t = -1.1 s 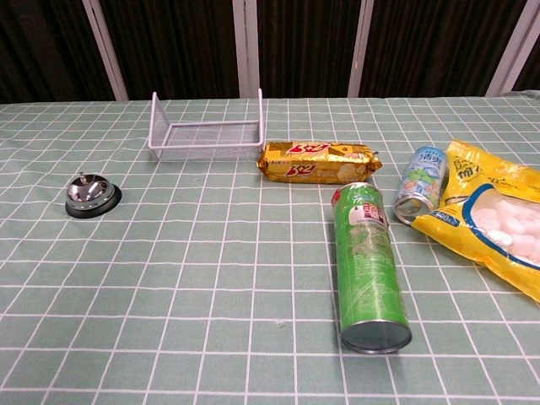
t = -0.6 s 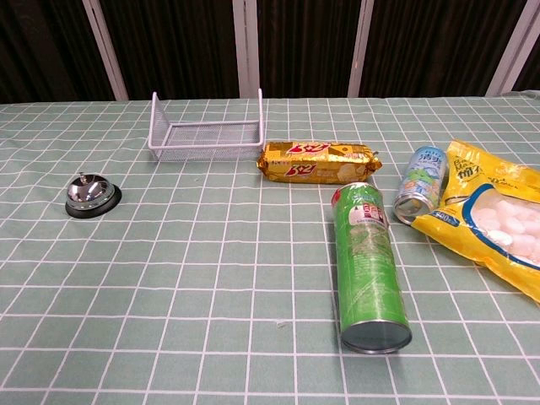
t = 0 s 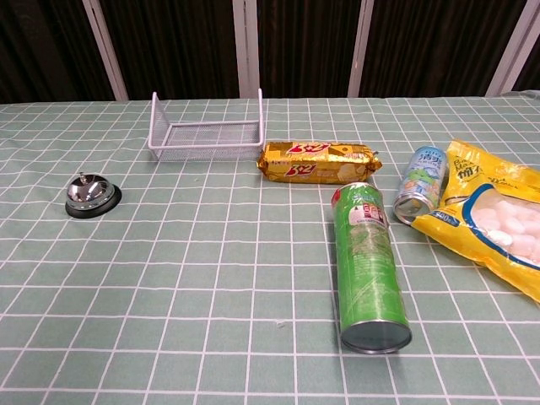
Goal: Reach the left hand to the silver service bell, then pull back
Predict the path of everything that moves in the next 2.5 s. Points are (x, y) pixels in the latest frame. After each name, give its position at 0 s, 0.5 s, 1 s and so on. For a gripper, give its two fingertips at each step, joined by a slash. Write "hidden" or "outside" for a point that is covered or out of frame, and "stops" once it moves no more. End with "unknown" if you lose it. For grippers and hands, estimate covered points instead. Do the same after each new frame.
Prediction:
robot gripper with orange fingertips: outside (41, 130)/(0, 186) (80, 152)/(39, 207) (86, 173)/(47, 230) (91, 146)/(56, 202) outside

